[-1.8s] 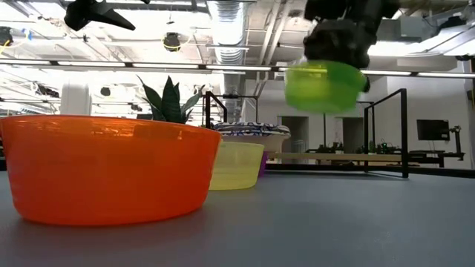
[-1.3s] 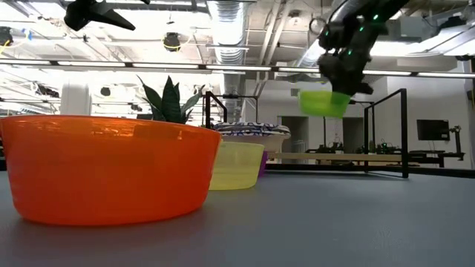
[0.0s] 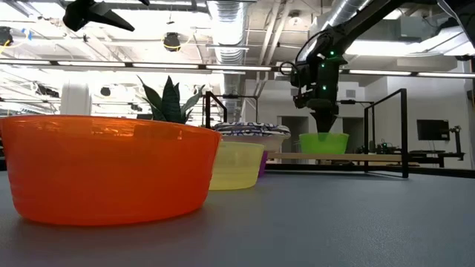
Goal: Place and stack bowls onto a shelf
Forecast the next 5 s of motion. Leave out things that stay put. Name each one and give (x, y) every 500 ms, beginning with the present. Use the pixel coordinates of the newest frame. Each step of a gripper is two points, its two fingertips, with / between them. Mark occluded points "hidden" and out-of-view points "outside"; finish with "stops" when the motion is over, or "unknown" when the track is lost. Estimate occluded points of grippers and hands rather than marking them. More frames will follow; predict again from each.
purple bowl: (237, 163) (237, 163) (237, 163) (237, 163) (237, 163) (237, 163) (236, 163) (240, 134) (277, 85) (307, 86) (318, 120)
robot's left gripper: (135, 29)/(149, 6) (135, 29)/(149, 6) (135, 29)/(148, 6) (130, 35)/(144, 14) (128, 37)/(142, 16) stops
robot's right gripper: (321, 139)/(323, 139) (292, 98)/(300, 102) (273, 97)/(288, 101) (267, 127)/(286, 133) (257, 134)/(276, 143) (253, 144)/(272, 152) (256, 157)/(265, 161) (261, 151)/(261, 151) (293, 67)/(293, 68) (330, 92)/(330, 92) (325, 116)/(325, 116)

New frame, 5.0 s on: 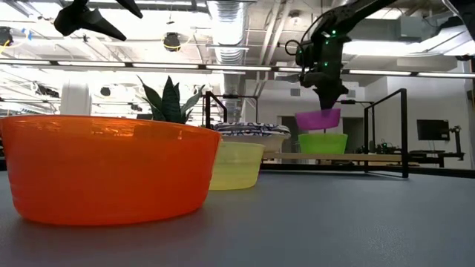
purple bowl: (318, 120) (316, 120) (318, 125) (322, 135) (321, 139) stops
yellow bowl: (220, 165) (220, 165) (220, 165) (220, 165) (220, 165) (220, 165) (220, 165) (234, 153) (271, 123) (308, 92) (313, 111)
robot's left gripper: (127, 38)/(142, 19) (127, 38)/(142, 19) (126, 38)/(141, 20) (126, 39)/(140, 21) (126, 40)/(140, 21) (125, 40)/(140, 21) (124, 41)/(138, 21) (121, 44)/(134, 24) stops
robot's right gripper: (325, 116)/(325, 116) (327, 113)/(327, 113) (332, 120)/(332, 120) (332, 126)/(333, 126) (320, 104)/(327, 106) (268, 60)/(273, 68) (236, 123)/(244, 130) (234, 167)/(241, 169) (251, 101)/(251, 101) (311, 90)/(311, 91) (320, 119)/(320, 119)

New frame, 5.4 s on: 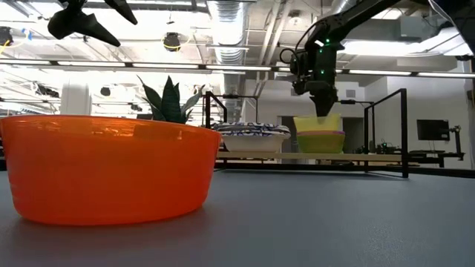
yellow bowl: (317, 125) (321, 136) stops
orange bowl: (110, 169) (110, 169) (110, 169) (110, 169) (105, 169) (82, 171) (130, 138) (194, 104) (278, 70) (312, 101) (321, 122)
robot's left gripper: (121, 44)/(137, 25) (121, 44)/(137, 25) (121, 44)/(137, 25) (119, 45)/(131, 24) (118, 47)/(129, 27) (118, 48)/(130, 28) (117, 50)/(128, 30) (118, 50)/(129, 31) (119, 49)/(130, 31) (119, 49)/(132, 32) (120, 49)/(134, 31)
robot's right gripper: (320, 123)/(320, 123) (322, 121)/(324, 122) (280, 57)/(282, 65) (217, 49)/(224, 65) (193, 139)/(213, 153) (166, 82)/(190, 106) (173, 168)/(194, 176) (219, 107)/(219, 108) (287, 72)/(287, 72) (320, 102)/(320, 102) (329, 123)/(329, 123)

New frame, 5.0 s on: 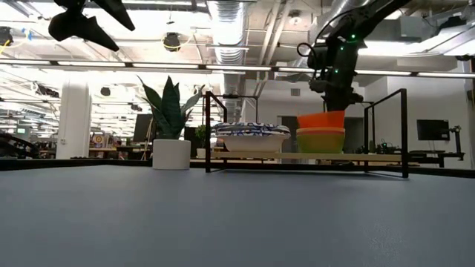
orange bowl: (321, 123) (322, 133) stops
robot's left gripper: (120, 49)/(135, 31) (120, 49)/(135, 31) (124, 45)/(139, 26) (123, 46)/(135, 30) outside (109, 27)/outside (118, 63)/(107, 35) (112, 43)/(92, 9) (115, 47)/(100, 16) (117, 67)/(102, 41) (102, 62)/(74, 31)
robot's right gripper: (329, 123)/(329, 123) (328, 125)/(332, 126) (317, 64)/(324, 69) outside outside outside/(355, 11) (365, 32)/(359, 48) (372, 9)/(366, 24) outside/(387, 0) (377, 80)/(374, 90) (377, 87)/(374, 96)

